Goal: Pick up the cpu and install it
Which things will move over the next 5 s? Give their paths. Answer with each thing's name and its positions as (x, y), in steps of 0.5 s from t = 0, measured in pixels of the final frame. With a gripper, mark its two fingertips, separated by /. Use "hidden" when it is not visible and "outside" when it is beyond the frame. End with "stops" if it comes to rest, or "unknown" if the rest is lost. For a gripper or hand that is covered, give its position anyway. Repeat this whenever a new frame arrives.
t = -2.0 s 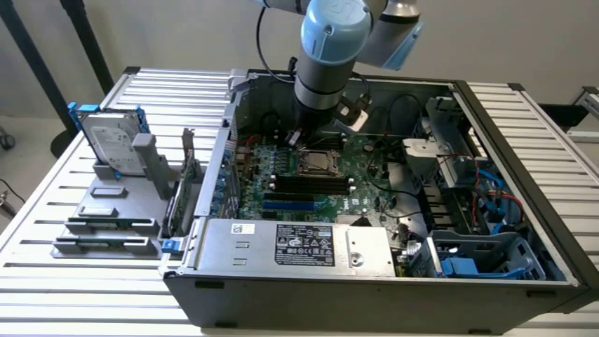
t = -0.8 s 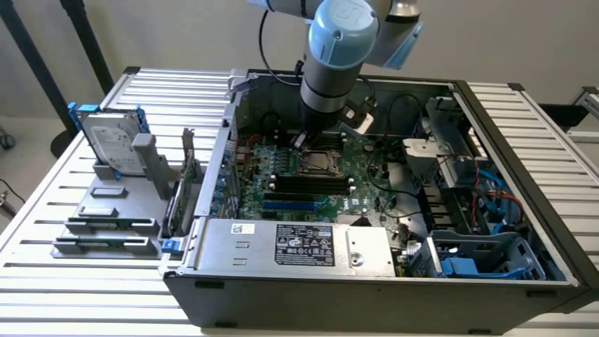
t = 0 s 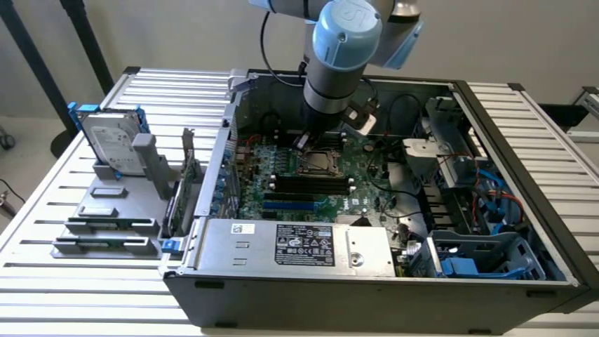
gripper: (311, 148)/(311, 148) (312, 149)/(313, 148) (313, 149)/(313, 149) (314, 149)/(314, 149) (316, 149)/(316, 149) (317, 149)/(318, 149) (320, 149)/(320, 149) (322, 150)/(322, 150) stops

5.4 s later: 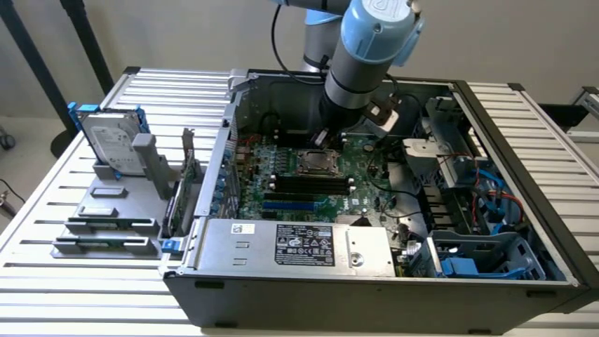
gripper: (326, 145)/(326, 145) (326, 147)/(326, 147) (323, 152)/(323, 152) (317, 155)/(317, 154) (314, 154)/(315, 154) (313, 154)/(314, 153) (310, 156)/(310, 156) (307, 159)/(307, 158) (305, 160)/(305, 160) (304, 162)/(304, 162) (300, 163)/(300, 163)

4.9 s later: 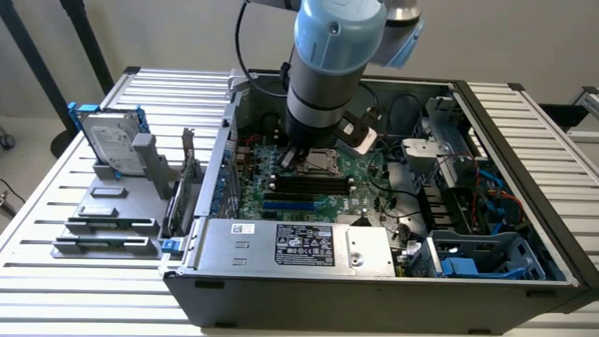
gripper: (300, 163)/(301, 163) (299, 163)/(299, 163) (298, 165)/(298, 165) (296, 168)/(296, 167) (294, 170)/(294, 170) stops

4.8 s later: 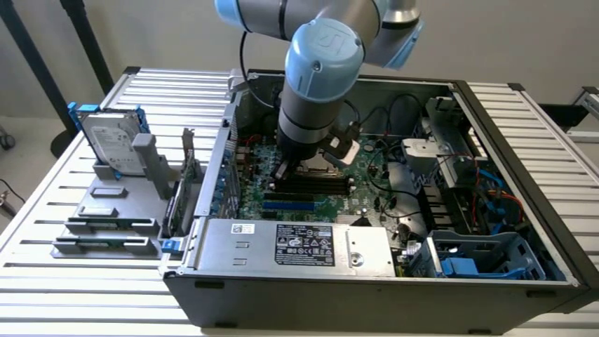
gripper: (291, 173)/(291, 172) (291, 174)/(291, 174) (291, 173)/(291, 173) (291, 170)/(291, 170) (291, 166)/(291, 166) (290, 161)/(290, 160) (289, 157)/(289, 156) (288, 153)/(288, 153) (287, 150)/(287, 150) stops

